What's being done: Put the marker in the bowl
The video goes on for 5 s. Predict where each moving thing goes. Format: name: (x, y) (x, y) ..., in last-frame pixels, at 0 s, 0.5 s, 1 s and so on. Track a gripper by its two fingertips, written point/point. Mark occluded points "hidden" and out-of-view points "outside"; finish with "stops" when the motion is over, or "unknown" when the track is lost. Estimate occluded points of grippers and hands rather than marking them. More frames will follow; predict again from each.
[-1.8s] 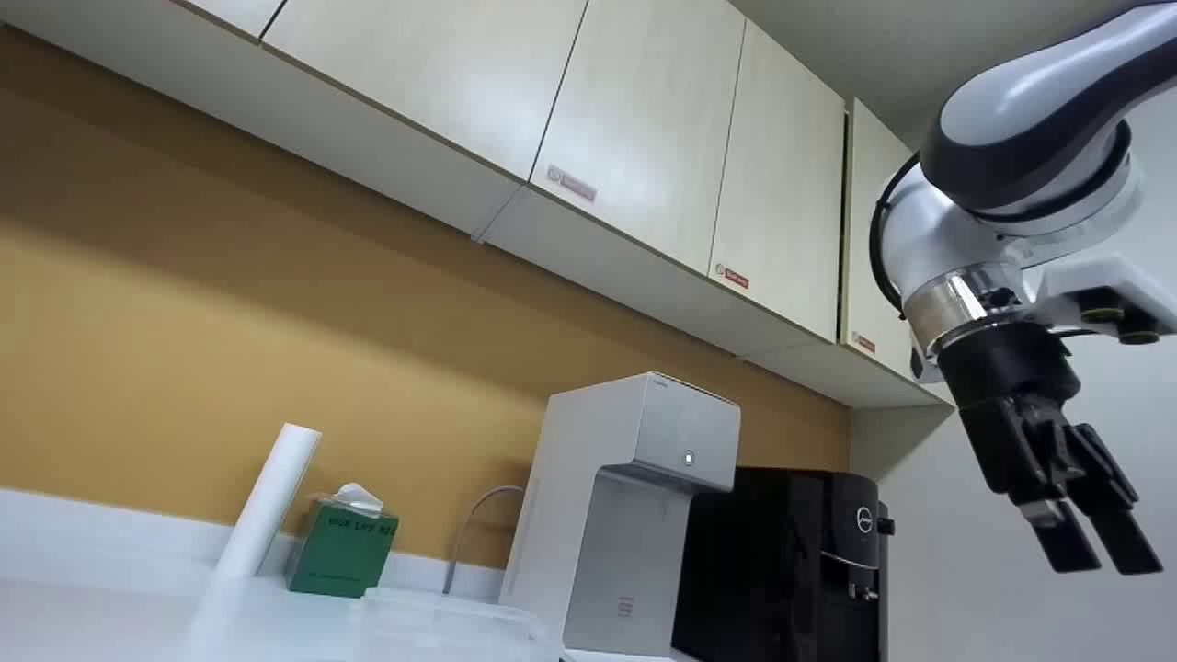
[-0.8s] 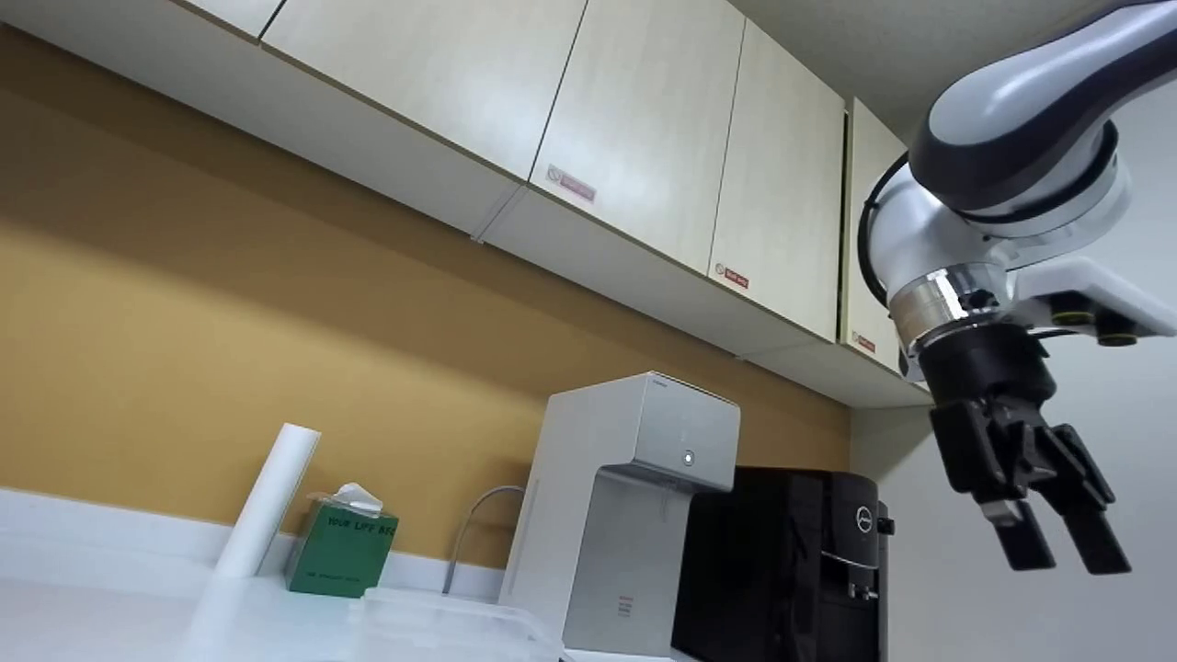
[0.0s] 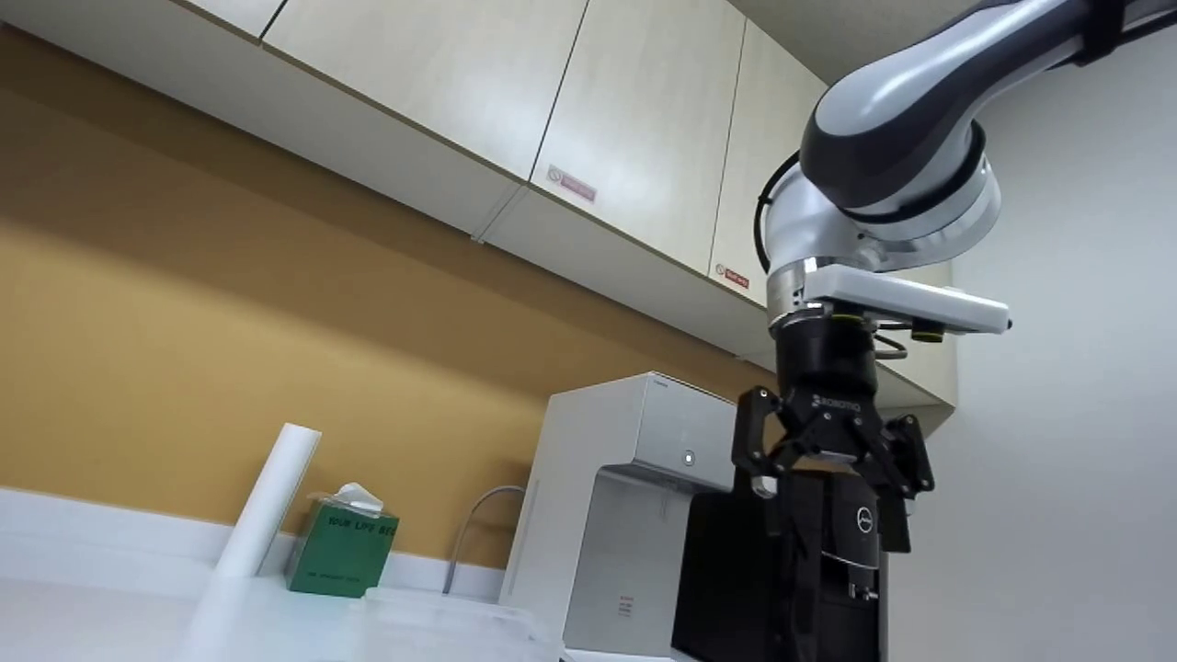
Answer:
clear plastic container: (454, 634) (454, 634) (454, 634) (454, 634) (454, 634) (451, 634) (448, 633) (445, 633) (435, 632) stops
gripper: (888, 549)/(781, 532) (777, 548)/(682, 521) (740, 594)/(646, 568) (724, 616)/(632, 593) outside/(601, 655) outside outside outside outside outside outside

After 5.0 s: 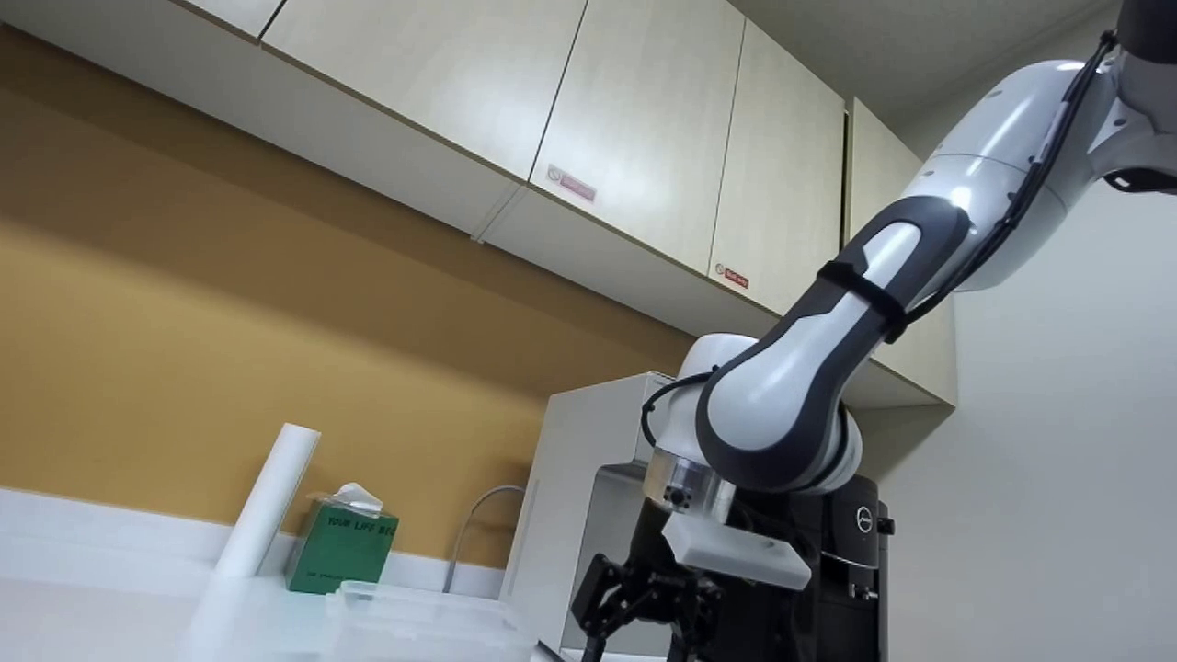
grey marker with blue cap: hidden hidden hidden hidden hidden hidden hidden (531, 599) (492, 596) (488, 598) (471, 599)
gripper: outside outside outside outside outside outside (602, 625)/(586, 623) (546, 612)/(530, 610) (519, 607)/(502, 603) (516, 598)/(498, 592) (492, 606)/(473, 600)

